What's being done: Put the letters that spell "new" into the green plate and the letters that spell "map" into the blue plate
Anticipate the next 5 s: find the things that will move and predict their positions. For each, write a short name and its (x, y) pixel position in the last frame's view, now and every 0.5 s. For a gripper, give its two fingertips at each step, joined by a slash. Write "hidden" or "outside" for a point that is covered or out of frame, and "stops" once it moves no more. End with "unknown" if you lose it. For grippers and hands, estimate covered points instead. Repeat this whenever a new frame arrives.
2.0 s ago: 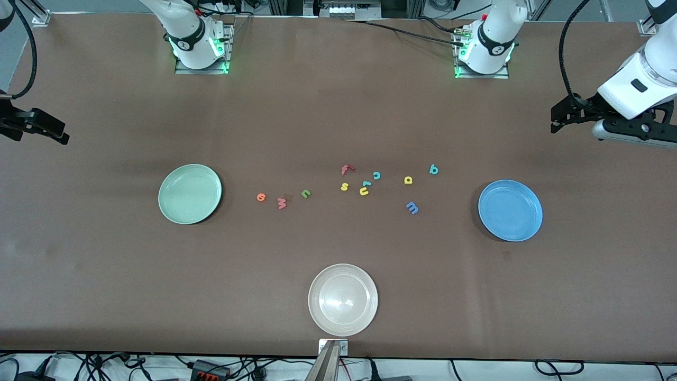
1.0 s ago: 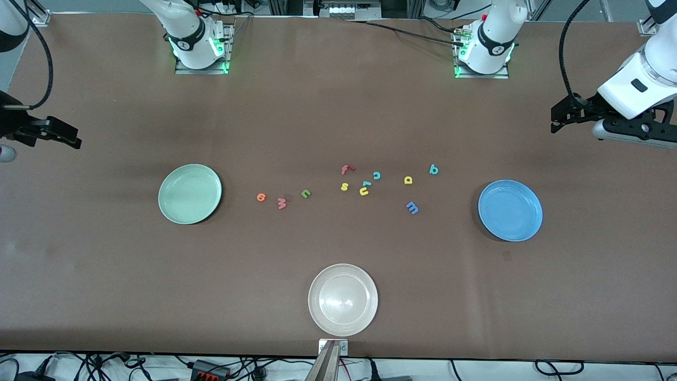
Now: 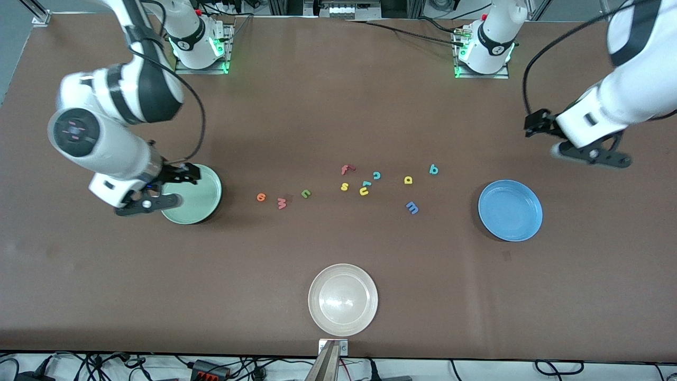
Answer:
blue letter m: (411, 207) (411, 207) (411, 207) hidden hidden hidden hidden hidden hidden hidden (497, 207)
robot's left gripper: (527, 134)/(566, 142) (467, 182)/(499, 190) (423, 202)/(451, 192) (405, 214)/(428, 200) (402, 212)/(422, 200) (407, 209)/(414, 205) (425, 211)/(432, 208) (488, 210)/(497, 209) (500, 209)/(508, 209) (480, 201)/(506, 202) (433, 183)/(462, 183)
robot's right gripper: (159, 188)/(194, 182) (212, 200)/(240, 192) (238, 201)/(261, 199) (246, 198)/(265, 198) (250, 196)/(268, 196) (252, 197)/(268, 197) (253, 197)/(267, 197) (255, 198)/(264, 198) (207, 195)/(216, 195) (177, 190)/(185, 190) (182, 194)/(192, 194)

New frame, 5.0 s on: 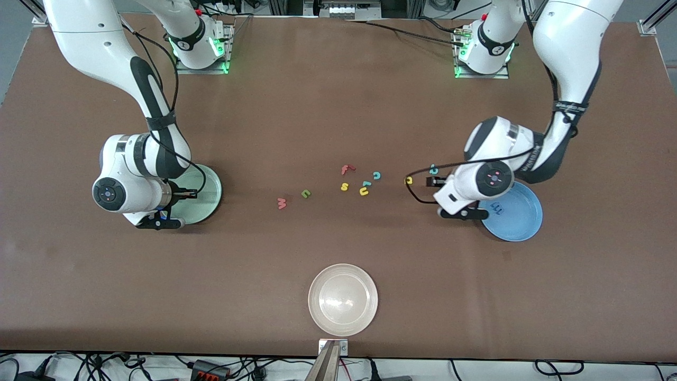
yellow letter a: (408, 180) hidden hidden hidden hidden hidden hidden hidden (512, 203) stops
robot's left gripper: (434, 183)/(463, 184) (403, 178)/(429, 182) (402, 179)/(416, 181) (409, 182)/(417, 184) (435, 188)/(443, 189) (511, 202)/(519, 205) (508, 202)/(524, 207) (473, 191)/(502, 197) (442, 181)/(468, 173) (426, 176)/(448, 164) (428, 174)/(439, 167)
robot's right gripper: (182, 194)/(191, 194) (181, 202)/(204, 201) (229, 200)/(254, 194) (272, 201)/(292, 193) (293, 197)/(310, 189) (296, 200)/(313, 192) (298, 199)/(313, 191) (300, 198)/(311, 192) (295, 199)/(302, 195) (217, 199)/(225, 197) (199, 193)/(207, 191)

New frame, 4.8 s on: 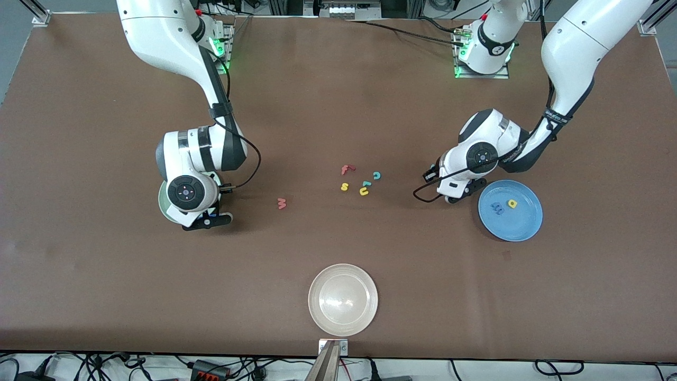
robot's left gripper: (429, 174)/(441, 167) (427, 174)/(437, 169) (428, 174)/(438, 169) (429, 174)/(436, 170) (453, 178)/(461, 175) (503, 205)/(513, 204) (501, 220)/(522, 218) (504, 215)/(536, 212) (517, 205)/(553, 207) (517, 193)/(556, 200) (529, 185)/(568, 198)
robot's right gripper: (206, 192)/(214, 191) (191, 195)/(199, 194) (192, 195)/(206, 193) (203, 208)/(231, 202) (247, 204)/(267, 202) (264, 204)/(283, 204) (273, 204)/(290, 203) (277, 205)/(286, 204) (256, 209)/(264, 209) (201, 202)/(209, 202) (168, 190)/(177, 190)

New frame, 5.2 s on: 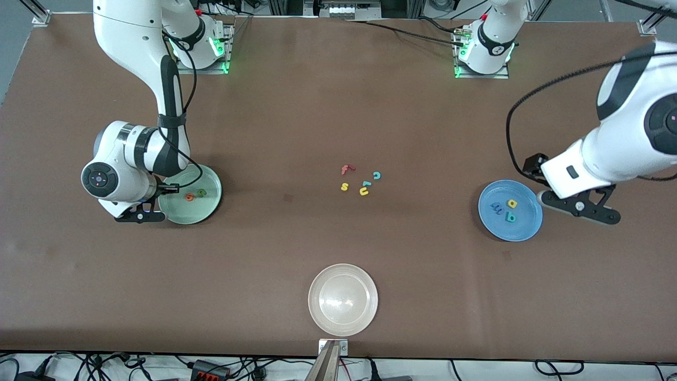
robot's left gripper: (532, 175)/(574, 188) (549, 160)/(590, 165) (549, 154)/(591, 157) (552, 148)/(594, 152) (551, 147)/(593, 152) (546, 146)/(588, 152) stops
robot's right gripper: (161, 190)/(169, 190) (170, 191)/(178, 191) (161, 197)/(185, 197) (153, 200)/(182, 200) (154, 207)/(184, 210) (60, 187)/(100, 190) outside/(27, 165) outside/(32, 161) outside/(42, 154) (13, 131)/(56, 134) (21, 116)/(62, 120)

